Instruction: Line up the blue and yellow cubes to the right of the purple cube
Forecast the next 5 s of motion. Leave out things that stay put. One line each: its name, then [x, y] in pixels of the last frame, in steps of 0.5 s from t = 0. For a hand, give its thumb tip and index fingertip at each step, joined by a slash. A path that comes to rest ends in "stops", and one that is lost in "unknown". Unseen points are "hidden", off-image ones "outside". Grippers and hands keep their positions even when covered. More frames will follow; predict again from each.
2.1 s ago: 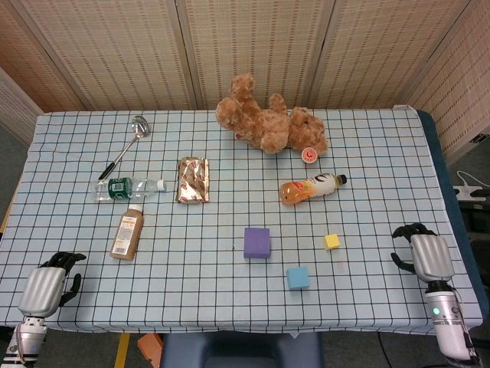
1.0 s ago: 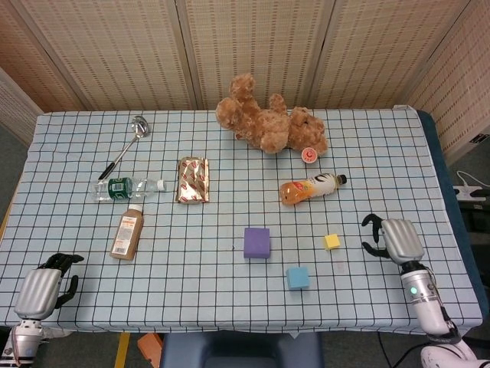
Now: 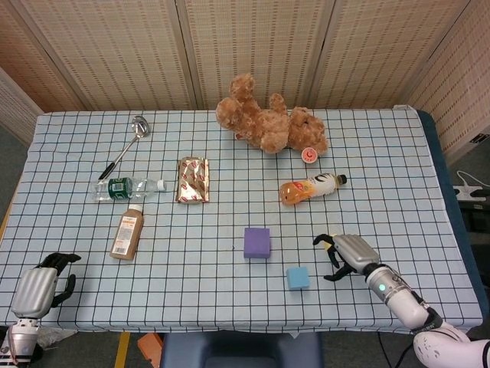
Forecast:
blue cube: [298, 278] [298, 278] [298, 278] [297, 280] [297, 281] [297, 280] [299, 275] [299, 258] [289, 249] [283, 246] [281, 244]
right robot hand: [324, 277]/[313, 244] [319, 291]/[309, 261] [313, 291]/[305, 265] [309, 291]/[304, 268] [309, 292]/[303, 269] [305, 293]/[300, 268] [304, 287]/[302, 265] [303, 270]/[302, 248] [294, 261]/[293, 239] [287, 257]/[286, 236] [285, 256]/[284, 234]

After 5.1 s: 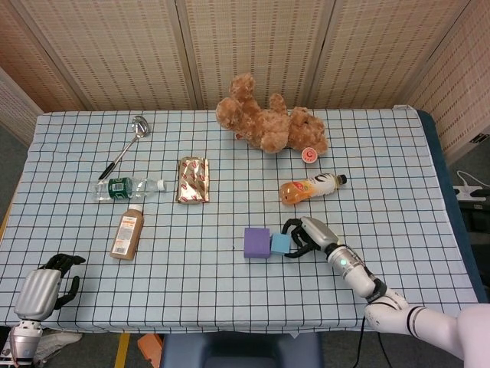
right robot hand: [284, 255]/[283, 234] [282, 255]/[281, 234] [283, 255]/[279, 234] [286, 254]/[279, 225] [292, 248]/[289, 235] [289, 248]/[286, 240] [294, 245]/[290, 235] [317, 250]/[310, 226] [334, 255]/[327, 228] [335, 255]/[333, 235] [331, 255]/[332, 240]

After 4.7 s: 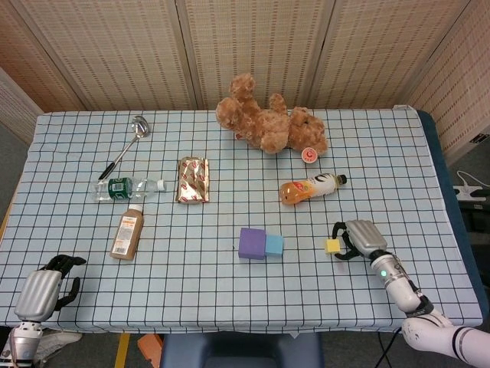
yellow cube: [332, 246] [327, 247] [309, 248] [302, 249] [295, 249] [291, 248] stops
right robot hand: [335, 255]/[334, 238] [328, 255]/[331, 241] [311, 256]/[313, 241] [303, 257]/[306, 242] [296, 256]/[299, 242] [293, 256]/[295, 241] [292, 255]/[290, 238] [295, 253]/[289, 230] [305, 249]/[300, 239] [303, 249]/[299, 246] [299, 250]/[296, 248]

